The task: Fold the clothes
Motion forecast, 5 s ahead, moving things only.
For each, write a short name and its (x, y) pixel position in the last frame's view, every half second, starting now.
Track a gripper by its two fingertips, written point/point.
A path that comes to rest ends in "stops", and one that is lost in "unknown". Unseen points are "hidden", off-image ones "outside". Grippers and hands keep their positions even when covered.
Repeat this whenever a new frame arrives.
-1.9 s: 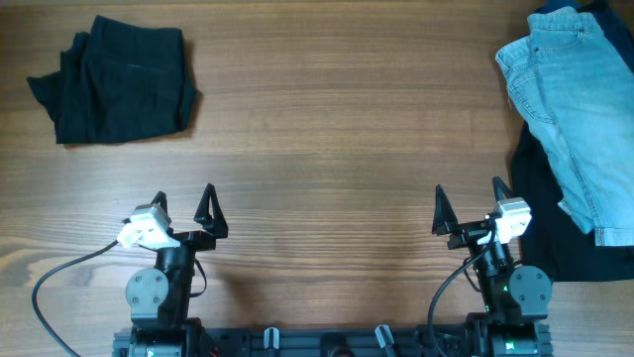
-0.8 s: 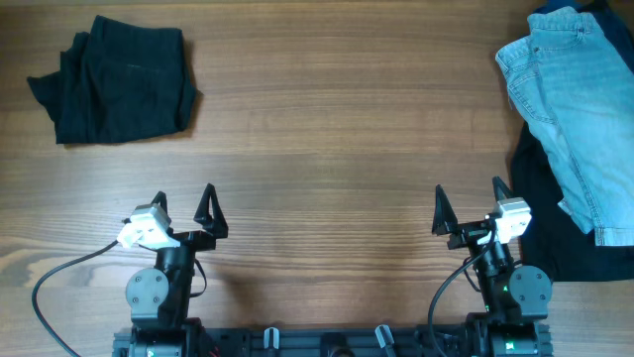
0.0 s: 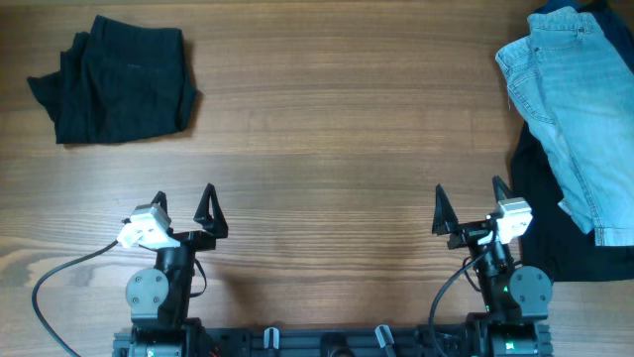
light blue denim shorts: (582, 117) (582, 117) (582, 117) (582, 117) (582, 117) (582, 117) (582, 117) (579, 116) (528, 107) (441, 104) (388, 112)
robot's left gripper: (164, 194)/(210, 187) (182, 185)/(228, 190) (189, 128)/(235, 122) (231, 115)/(273, 111) (263, 108)/(300, 108) (300, 120)/(341, 131) (297, 112)/(340, 122) (295, 102)/(339, 110) (300, 79)/(345, 88) (226, 74)/(272, 68) (237, 65)/(282, 64)
robot's right gripper: (439, 187)/(491, 178) (441, 187)/(488, 167) (435, 98)/(485, 82) (407, 88)/(448, 84) (472, 26)/(522, 31) (528, 39)/(569, 52) (523, 55)/(556, 65) (564, 53)/(565, 53) (540, 4)/(541, 4) (392, 10)/(392, 10) (338, 32)/(338, 32)

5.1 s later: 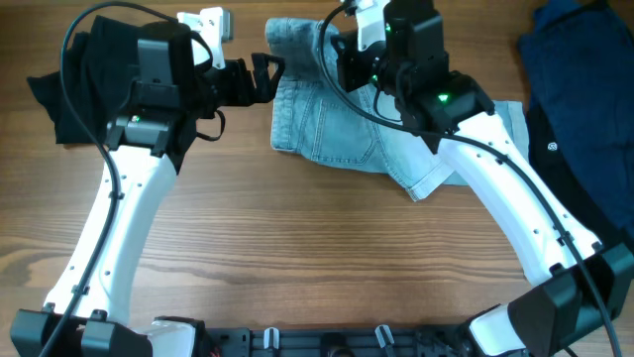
light blue denim shorts: (382, 114) (319, 142) (305, 142) (301, 142) (301, 142) (301, 142) (301, 142) (301, 142) (301, 139) stops
robot's left gripper: (236, 64)/(282, 65) (131, 64)/(183, 54) (127, 73)/(178, 61) (131, 83)/(182, 70) (133, 86)/(183, 73) (135, 90)/(184, 77) (137, 95)/(186, 80) stops
robot's right gripper: (333, 40)/(333, 40) (256, 87)/(256, 87) (248, 65)/(249, 64) (271, 67)/(315, 46) (342, 143)/(387, 160) (338, 177)/(373, 205) (334, 182)/(361, 204) (331, 192)/(358, 212) (335, 188)/(360, 206) (346, 185)/(347, 186) (374, 152)/(376, 153)

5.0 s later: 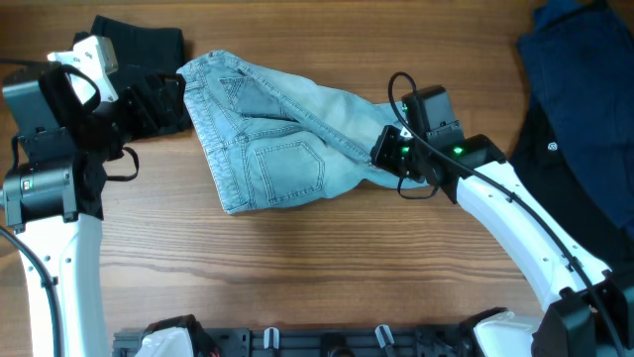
light blue denim shorts: (301, 134) (308, 119) (319, 117) (331, 118) (338, 118) (337, 119) (336, 120) (333, 121) (328, 121) (320, 122) (314, 125)
robot's left gripper: (137, 98)/(186, 83) (137, 98)/(185, 83) (163, 105)/(205, 89) (197, 103)/(243, 94) (221, 171)/(268, 156) (225, 190)/(267, 173) (240, 189)/(242, 189) (234, 184)/(236, 183) (234, 183)/(235, 183) (226, 170)/(227, 170) (212, 191)/(221, 184)
robot's right gripper: (374, 152)/(376, 153) (387, 28)/(387, 28) (442, 0)/(457, 10) (447, 20)/(491, 32) (453, 113)/(503, 129) (440, 152)/(480, 164) (445, 155)/(479, 165) (438, 186)/(466, 195) (447, 199)/(448, 199) (449, 182)/(449, 182) (474, 173)/(474, 173)

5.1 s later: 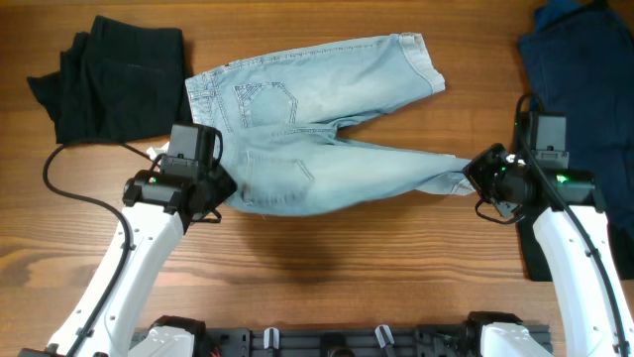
light blue denim shorts: (313, 126) (313, 133) (313, 134) (314, 140) (316, 149) (319, 132) (318, 110) (316, 107) (314, 105) stops
robot's left gripper: (207, 195)/(224, 181) (209, 241)/(226, 216) (228, 238)/(232, 209) (241, 214)/(242, 213) (230, 231)/(231, 230) (224, 175)/(225, 174) (217, 130)/(217, 128) (213, 128)/(215, 122) (183, 122)/(198, 83) (204, 128)/(241, 102) (213, 136)/(252, 114)
robot's right gripper: (475, 175)/(475, 176) (474, 183)/(475, 183) (473, 185)/(473, 185) (473, 185)/(473, 185) (480, 206)/(480, 207) (458, 111)/(458, 111) (439, 66)/(440, 67) (436, 68)/(436, 69) (417, 47)/(454, 58) (392, 71)/(431, 70) (327, 63)/(362, 48)

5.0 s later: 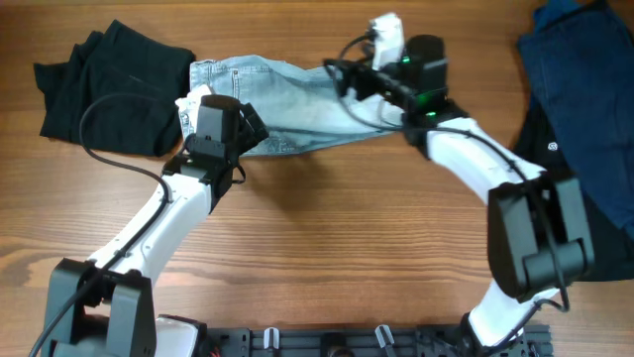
light blue denim shorts: (309, 103) (309, 103) (310, 103) (311, 102) (311, 102) (311, 102) (311, 102) (314, 102) (342, 103) (353, 105) (352, 105)
robot's left gripper: (213, 135)/(252, 113) (182, 117)/(224, 90) (184, 120)/(226, 94) (186, 122)/(227, 95) (188, 121)/(231, 98) (200, 138)/(244, 118) (201, 142)/(245, 123) (201, 145)/(244, 126) (202, 137)/(245, 117) (244, 103)/(245, 102) (240, 106)/(240, 106)
robot's right gripper: (318, 61)/(352, 44) (269, 79)/(307, 58) (324, 57)/(364, 45) (379, 44)/(421, 38) (410, 29)/(455, 30) (423, 67)/(457, 77) (417, 101)/(448, 113) (414, 108)/(419, 110) (461, 114)/(463, 116) (454, 119)/(456, 121) (456, 114)/(458, 116)

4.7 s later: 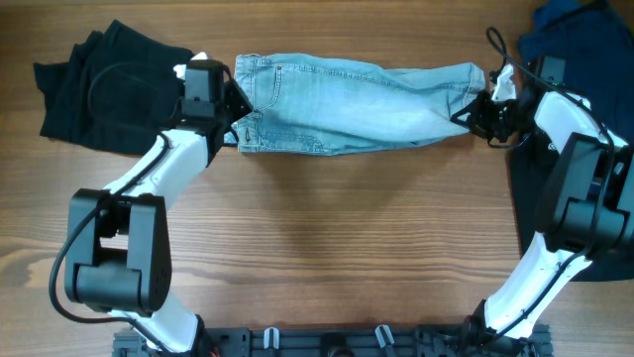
light blue denim shorts: (352, 105) (352, 105) (321, 102) (298, 98) (292, 98) (289, 102) (285, 106) stops
robot's left gripper: (234, 94)/(234, 94) (242, 108)/(242, 108) (245, 113)/(245, 113) (245, 113)/(245, 113) (246, 117)/(246, 117) (221, 96)/(221, 96) (173, 102)/(173, 102) (214, 106)/(214, 105) (230, 112)/(254, 101) (206, 124)/(234, 107) (224, 122)/(252, 109)
robot's right gripper: (454, 119)/(456, 121) (456, 110)/(459, 112) (365, 92)/(368, 92) (283, 92)/(287, 91) (280, 88)/(283, 87) (275, 86)/(278, 85) (230, 106)/(266, 88) (319, 79)/(356, 79) (326, 85)/(362, 86) (330, 85)/(366, 87) (330, 87)/(366, 89)

